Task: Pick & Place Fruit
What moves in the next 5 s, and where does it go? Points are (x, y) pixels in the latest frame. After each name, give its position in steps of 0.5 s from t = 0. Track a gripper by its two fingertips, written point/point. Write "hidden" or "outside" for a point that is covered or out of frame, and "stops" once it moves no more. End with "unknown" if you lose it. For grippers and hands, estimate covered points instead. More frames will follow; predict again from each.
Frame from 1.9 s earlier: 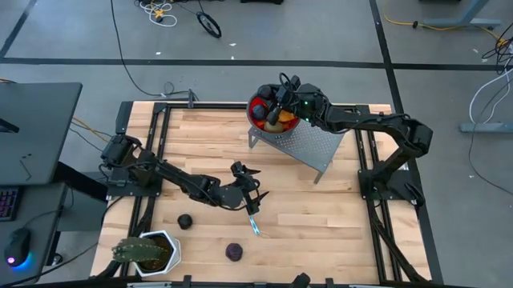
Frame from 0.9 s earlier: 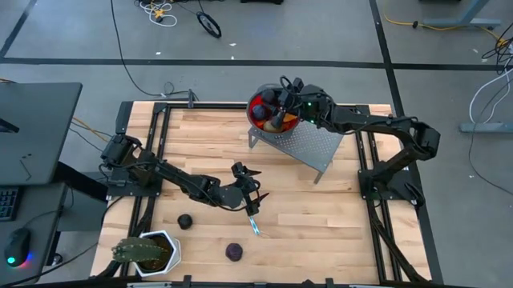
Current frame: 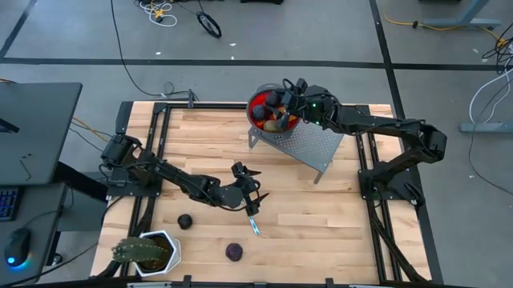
robot's left gripper: (261, 173)/(269, 193) (261, 173)/(269, 193) (261, 173)/(269, 193) (261, 173)/(269, 193) (261, 173)/(269, 193) (261, 173)/(269, 193) (262, 175)/(269, 196) (245, 182)/(251, 202) (205, 198)/(216, 215) (181, 210)/(198, 223) (175, 218)/(191, 230)
robot's right gripper: (267, 107)/(275, 92) (267, 106)/(275, 90) (275, 94)/(287, 80) (272, 95)/(283, 81) (271, 97)/(282, 83) (271, 101)/(282, 85) (282, 146)/(286, 129) (289, 177)/(290, 159) (287, 195)/(286, 176) stops

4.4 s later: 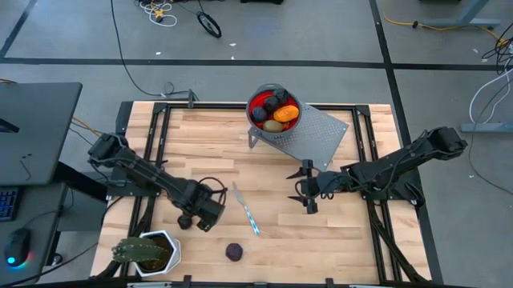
small black round fruit: (185, 222) hidden hidden hidden hidden hidden (264, 137) (265, 114) (271, 117) (275, 118) (277, 123)
robot's left gripper: (185, 209)/(201, 222) (178, 218)/(194, 231) (176, 218)/(192, 230) (179, 220)/(192, 229) (185, 218)/(196, 227) (233, 184)/(241, 197) (266, 127)/(276, 141) (266, 109)/(276, 121) (271, 114)/(280, 125) (274, 113)/(285, 124) (273, 114)/(286, 127)

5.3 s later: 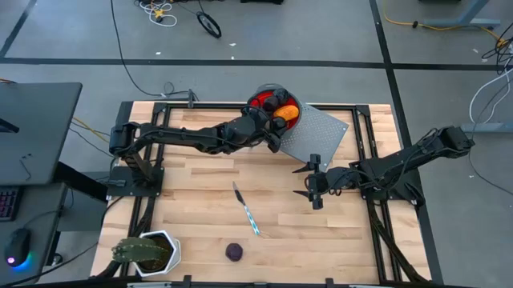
robot's left gripper: (272, 113)/(287, 127) (271, 109)/(286, 125) (267, 173)/(270, 195) (253, 215)/(253, 240) (243, 238)/(243, 261) (236, 240)/(235, 262) (235, 239)/(234, 262) (233, 238)/(232, 259) (234, 235)/(234, 255) (233, 234)/(234, 248) (256, 198)/(257, 213)

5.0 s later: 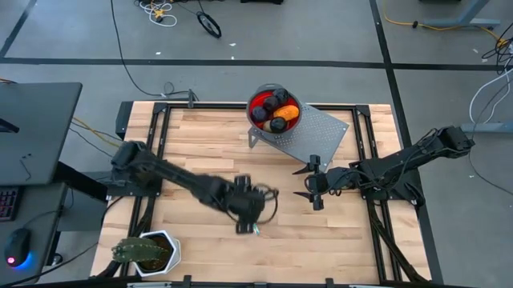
robot's left gripper: (256, 198)/(257, 213) (256, 121)/(264, 135) (262, 110)/(270, 124) (260, 109)/(268, 123) (255, 104)/(267, 124) (256, 98)/(269, 117) (238, 106)/(251, 124) (243, 111)/(254, 126) (246, 109)/(256, 124) (243, 112)/(252, 127) (241, 138)/(250, 154)

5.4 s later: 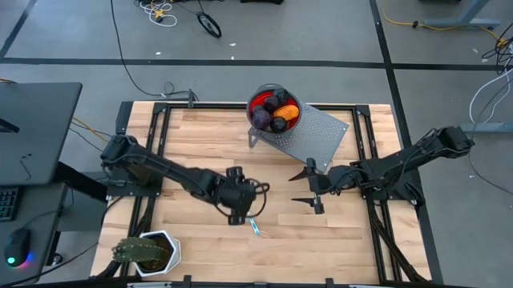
knife with blue handle: (246, 209) (246, 209) (246, 209) (247, 208) (251, 207) (251, 206) (253, 202) (255, 197) (256, 199) (259, 200) (262, 202)
robot's left gripper: (249, 185)/(250, 203) (240, 188)/(240, 203) (243, 192)/(240, 207) (244, 193)/(241, 208) (247, 193)/(246, 208) (246, 194)/(246, 203) (246, 191)/(248, 197) (251, 194)/(252, 199) (259, 195)/(259, 201) (260, 194)/(259, 200) (251, 186)/(251, 192)
robot's right gripper: (292, 200)/(289, 181) (282, 203)/(280, 184) (277, 203)/(277, 184) (278, 202)/(280, 183) (279, 204)/(280, 185) (279, 203)/(280, 184) (279, 203)/(280, 184) (279, 204)/(280, 185) (275, 202)/(278, 183) (271, 205)/(275, 187) (262, 204)/(268, 187)

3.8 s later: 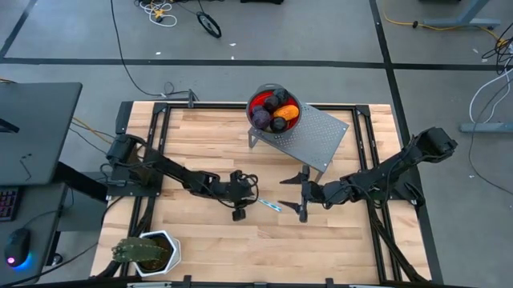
knife with blue handle: (255, 198) (258, 200) (261, 201) (263, 202) (263, 201) (265, 201) (265, 200) (265, 200) (266, 198) (270, 194) (276, 192)
robot's left gripper: (254, 194)/(254, 200) (263, 196)/(263, 202) (252, 188)/(252, 194) (251, 180)/(251, 187) stops
robot's right gripper: (278, 203)/(279, 184) (272, 206)/(276, 187) (265, 203)/(270, 186) (260, 204)/(265, 190) (261, 204)/(266, 191) (262, 204)/(266, 192) (265, 202)/(268, 195) (267, 201)/(269, 196) (269, 201)/(270, 198) (270, 197)/(271, 195) (282, 195)/(283, 193)

